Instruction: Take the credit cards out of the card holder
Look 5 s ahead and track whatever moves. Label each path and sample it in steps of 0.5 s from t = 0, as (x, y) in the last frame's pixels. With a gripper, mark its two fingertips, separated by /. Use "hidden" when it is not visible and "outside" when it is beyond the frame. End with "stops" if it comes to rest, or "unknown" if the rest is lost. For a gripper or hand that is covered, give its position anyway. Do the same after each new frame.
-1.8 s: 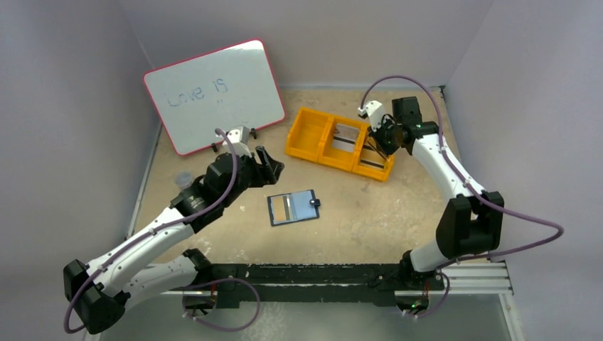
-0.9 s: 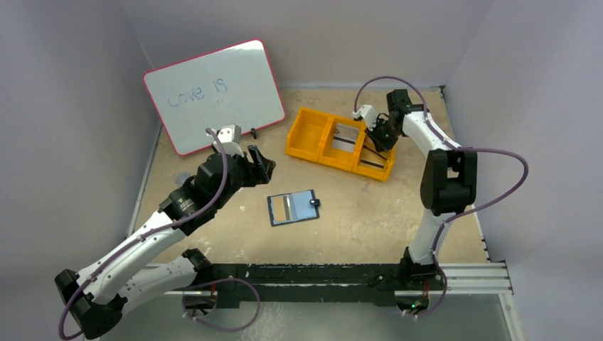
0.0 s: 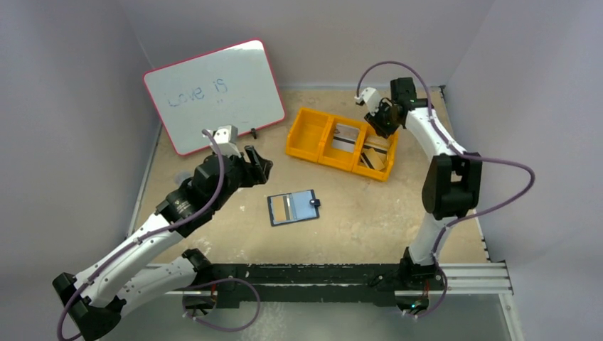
left gripper: (271, 164)/(250, 146) (272, 173)/(257, 152) (275, 191)/(268, 177) (278, 208)/(280, 202) (274, 209)/(276, 203) (273, 207)/(275, 201) (273, 203)/(275, 197) (274, 199)/(277, 193) (273, 202)/(276, 197) stops
right gripper: (376, 133)/(385, 138) (345, 135)/(356, 146) (316, 168)/(323, 174) (286, 201)/(290, 203) (291, 201)/(295, 203) (293, 201)/(296, 203) (291, 201)/(294, 204) (289, 202)/(292, 205) (290, 200)/(293, 204) stops

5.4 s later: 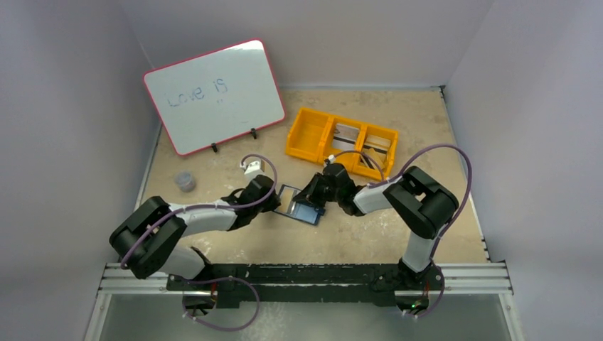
blue card holder: (299, 204) (299, 204) (300, 205) (301, 206) (310, 207) stops
gold card with black stripe: (288, 201) (292, 201) (296, 203) (298, 204) (303, 204) (303, 206) (305, 204) (302, 204) (303, 204) stops
left gripper: (276, 206)/(279, 200) (277, 206)/(280, 200) (281, 208)/(284, 201) (286, 210)/(290, 203) (293, 202)/(299, 195) (289, 203)/(295, 197) (294, 202)/(299, 195) (286, 199)/(290, 192) (296, 205)/(302, 200) stops
right gripper: (293, 197)/(296, 201) (297, 198)/(300, 201) (301, 199)/(304, 203) (304, 201)/(307, 204) (309, 201)/(311, 205) (308, 203)/(310, 207) (310, 201)/(312, 204) (307, 202)/(309, 205) (308, 200)/(310, 204) (313, 199)/(315, 203) (313, 205)/(315, 209)

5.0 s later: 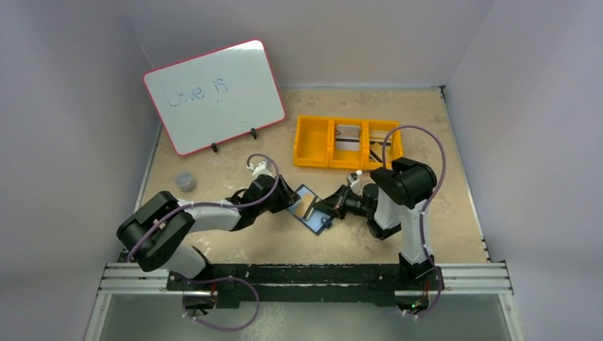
gold card with black stripe: (306, 206) (314, 213) (338, 184) (363, 155) (379, 138) stops
left gripper: (293, 203)/(299, 197) (291, 201)/(297, 195) (286, 198)/(291, 192) (280, 196)/(285, 189) (276, 193)/(280, 185) (274, 191)/(277, 183) (272, 189)/(275, 180) (271, 189)/(274, 179) (270, 188)/(273, 179) (272, 189)/(275, 182) (279, 193)/(284, 186)
right gripper: (313, 204)/(315, 208) (320, 211)/(322, 214) (343, 182)/(346, 186) (366, 154)/(370, 158) (382, 136)/(385, 141) (385, 138)/(387, 143) (387, 140)/(388, 145) (386, 142)/(387, 147) (385, 134)/(388, 145) (386, 129)/(395, 143) (329, 192)/(346, 198)

